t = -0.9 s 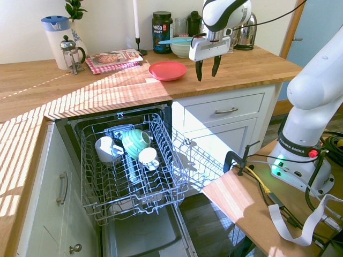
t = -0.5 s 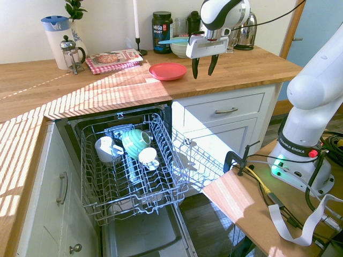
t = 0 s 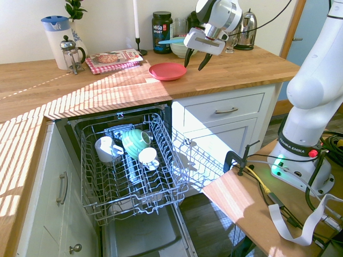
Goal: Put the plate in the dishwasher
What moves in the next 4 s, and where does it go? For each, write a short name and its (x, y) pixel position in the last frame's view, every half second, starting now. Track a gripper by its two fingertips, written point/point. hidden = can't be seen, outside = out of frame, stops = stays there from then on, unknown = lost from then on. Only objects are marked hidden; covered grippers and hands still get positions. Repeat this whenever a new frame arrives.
red plate: (167, 71) (167, 71) (166, 71) (165, 70) (165, 62) (155, 51) (97, 113) (108, 149) (114, 158)
robot gripper: (185, 67)/(199, 70) (183, 69)/(193, 71) (180, 70)/(188, 73) (178, 69)/(183, 71) (178, 58)/(181, 58) (169, 43)/(170, 43) (107, 91)/(104, 93) (110, 132)/(106, 134) (109, 144)/(106, 146)

